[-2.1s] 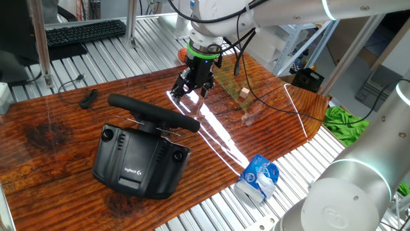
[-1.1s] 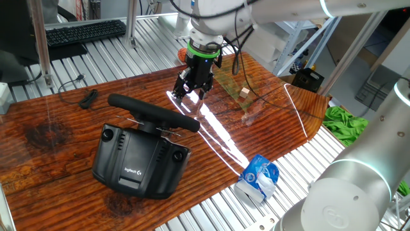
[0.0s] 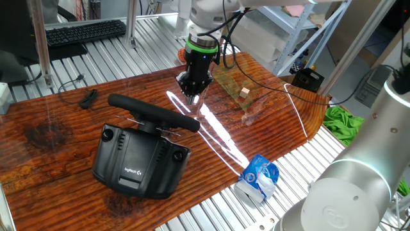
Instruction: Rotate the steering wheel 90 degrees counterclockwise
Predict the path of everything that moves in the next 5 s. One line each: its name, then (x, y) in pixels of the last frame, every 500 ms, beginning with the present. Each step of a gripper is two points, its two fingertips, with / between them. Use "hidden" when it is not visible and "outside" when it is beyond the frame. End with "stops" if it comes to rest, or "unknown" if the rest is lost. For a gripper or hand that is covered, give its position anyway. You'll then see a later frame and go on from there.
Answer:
gripper: (188, 104)/(188, 104) (189, 105)/(189, 105) (187, 105)/(187, 105) (184, 106)/(184, 106) (181, 108)/(181, 108) (176, 109)/(176, 109) (173, 112)/(173, 112) (170, 114)/(170, 114) (168, 115)/(168, 115) (162, 113)/(162, 113) (159, 112)/(159, 112)

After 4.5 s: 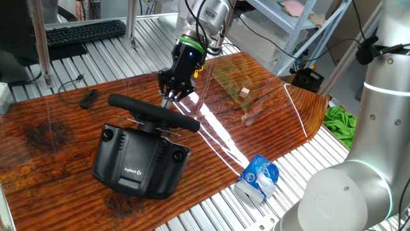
gripper: (162, 113)/(162, 113) (159, 112)/(159, 112) (158, 113)/(158, 113) (157, 112)/(157, 112) (157, 112)/(157, 112) (158, 112)/(158, 112) (157, 113)/(157, 113) (155, 113)/(155, 113) (150, 112)/(150, 112) (143, 106)/(143, 106) (135, 109)/(135, 109)

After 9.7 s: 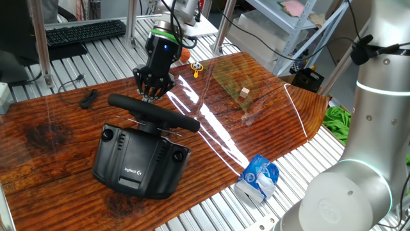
gripper: (143, 112)/(143, 112) (144, 112)/(144, 112) (146, 113)/(146, 113) (149, 115)/(149, 115) (151, 115)/(151, 115) (153, 117)/(153, 117) (155, 117)/(155, 117) (156, 117)/(156, 117) (158, 116)/(158, 116) stops

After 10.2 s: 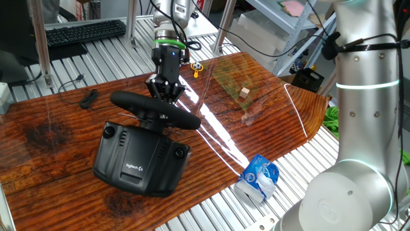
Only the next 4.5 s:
gripper: (164, 121)/(164, 121) (164, 121)/(164, 121) (162, 120)/(162, 120) (160, 113)/(160, 113) (161, 105)/(161, 105) (167, 101)/(167, 101) (171, 94)/(171, 94) (175, 90)/(175, 90) (179, 90)/(179, 90) (180, 94)/(180, 94)

